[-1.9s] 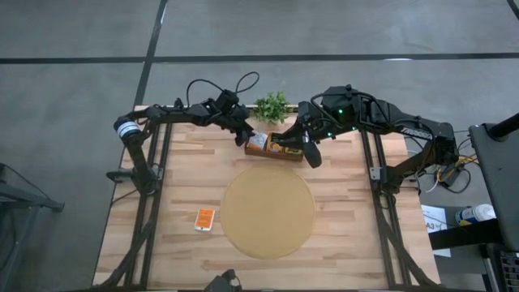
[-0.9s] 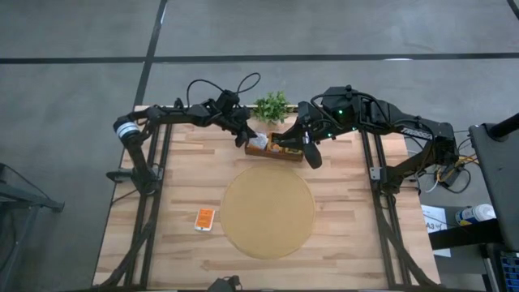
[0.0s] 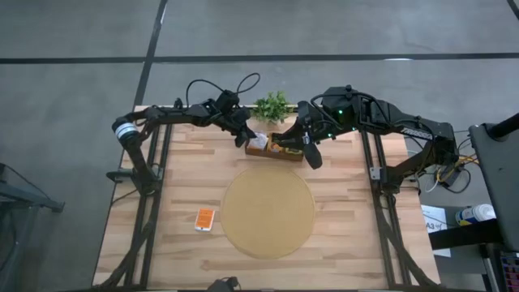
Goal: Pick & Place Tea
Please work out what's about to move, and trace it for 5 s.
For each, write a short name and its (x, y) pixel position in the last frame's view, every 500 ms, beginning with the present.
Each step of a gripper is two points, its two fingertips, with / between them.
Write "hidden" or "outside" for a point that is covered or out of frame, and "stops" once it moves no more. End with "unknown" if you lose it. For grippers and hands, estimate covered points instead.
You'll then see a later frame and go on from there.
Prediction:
robot's left gripper: (255, 135)/(255, 135) (254, 130)/(254, 130) (255, 128)/(255, 128) (253, 131)/(253, 131) (251, 132)/(251, 132) (250, 132)/(251, 135) (246, 133)/(247, 136) (228, 172)/(227, 176) (206, 205)/(204, 211) (202, 219)/(200, 226) (205, 228)/(205, 235)

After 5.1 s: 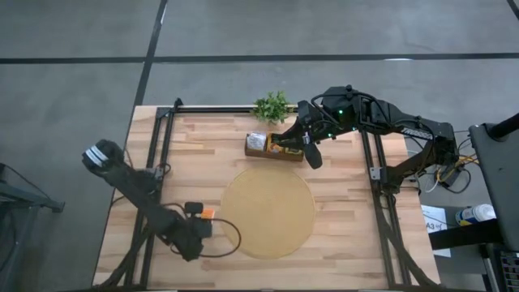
orange and white tea bag: (204, 219) (204, 219) (204, 218) (204, 218) (204, 218) (204, 217) (204, 216) (203, 215) (204, 212) (206, 208) (209, 198)
robot's left gripper: (206, 230)/(205, 237) (205, 227)/(205, 233) (205, 226)/(205, 232) (203, 228)/(203, 235) (203, 228)/(203, 234) (203, 227)/(203, 233) (203, 225)/(203, 230) (203, 227)/(203, 227) (203, 221)/(203, 221) (206, 209)/(206, 209) (211, 196)/(211, 196)

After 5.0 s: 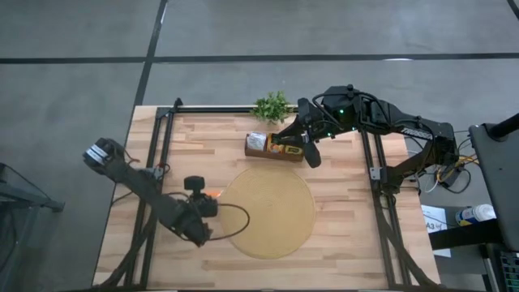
orange and white tea bag: (209, 199) (212, 181) hidden hidden hidden hidden (256, 135) (257, 139) (259, 141) stops
robot's left gripper: (210, 198)/(210, 198) (215, 177)/(215, 177) (228, 164)/(228, 164) (236, 146)/(236, 146) (239, 136)/(239, 136) (253, 127)/(253, 127) (258, 128)/(258, 128) (256, 132)/(256, 132) (256, 132)/(256, 132) (256, 132)/(256, 132) (257, 126)/(256, 135)
robot's right gripper: (278, 142)/(278, 137) (281, 140)/(280, 135) (299, 135)/(299, 132) (309, 130)/(310, 127) (311, 132)/(311, 129) (311, 132)/(311, 129) (311, 132)/(311, 129) (311, 132)/(311, 129) (310, 127)/(311, 124) stops

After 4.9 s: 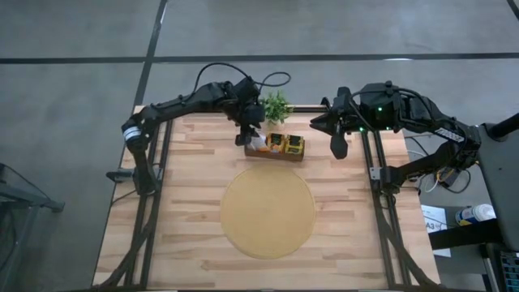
robot's left gripper: (258, 127)/(257, 134) (257, 131)/(256, 140) (256, 135)/(255, 142) (253, 138)/(253, 138) (249, 138)/(249, 138) (249, 138)/(249, 138) (250, 145)/(250, 145) (255, 136)/(255, 136) (253, 135)/(253, 135) (252, 139)/(252, 139) (256, 139)/(256, 139)

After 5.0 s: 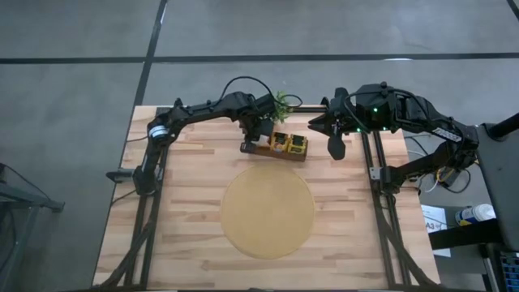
robot's left gripper: (256, 139)/(256, 139) (256, 133)/(255, 138) (254, 134)/(253, 137) (251, 136)/(251, 136) (252, 133)/(252, 133) (251, 135)/(251, 135) (254, 134)/(253, 135) (254, 127)/(254, 133) (250, 123)/(251, 129) (229, 130)/(230, 136) (217, 135)/(219, 141)
robot's right gripper: (308, 127)/(309, 124) (308, 127)/(309, 124) (308, 127)/(309, 124) (308, 127)/(309, 124) (308, 127)/(309, 124) (308, 127)/(309, 124) (308, 127)/(309, 124) (310, 130)/(310, 127) (300, 133)/(301, 129) (279, 140)/(282, 133) (261, 145)/(264, 139)

